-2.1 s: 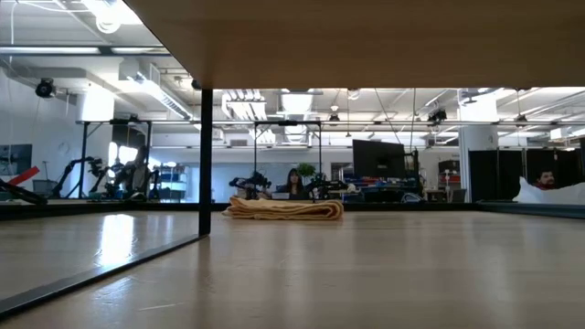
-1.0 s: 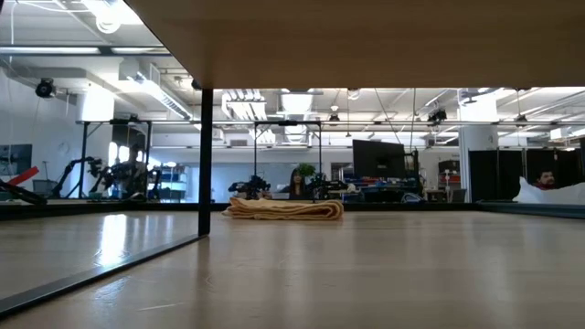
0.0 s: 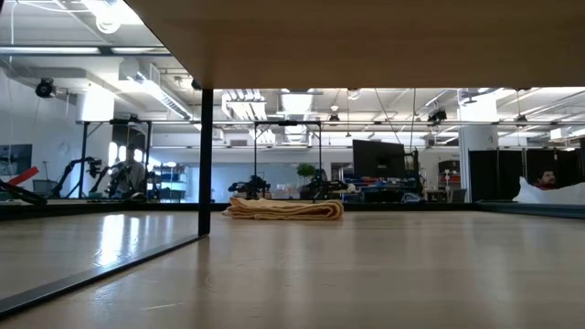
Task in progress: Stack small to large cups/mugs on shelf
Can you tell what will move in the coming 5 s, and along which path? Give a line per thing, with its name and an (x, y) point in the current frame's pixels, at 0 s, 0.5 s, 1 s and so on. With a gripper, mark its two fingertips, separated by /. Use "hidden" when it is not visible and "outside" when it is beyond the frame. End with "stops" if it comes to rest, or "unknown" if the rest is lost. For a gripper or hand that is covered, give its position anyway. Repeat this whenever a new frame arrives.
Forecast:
left gripper: outside outside outside outside outside outside outside outside (157, 22)/(160, 26) (154, 54)/(157, 58) (151, 102)/(152, 104)

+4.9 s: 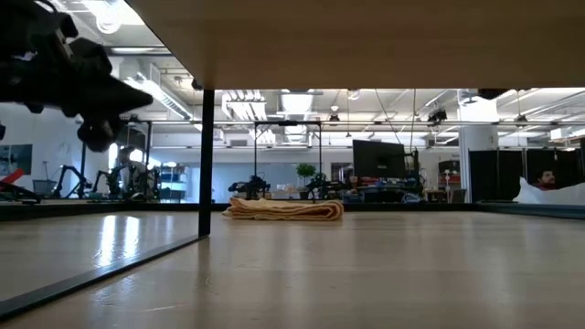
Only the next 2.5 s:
left gripper: (150, 98)/(152, 101) (153, 115)/(154, 117) (153, 120)/(154, 122) stops
right gripper: (458, 59)/(455, 62) (463, 97)/(461, 100) stops

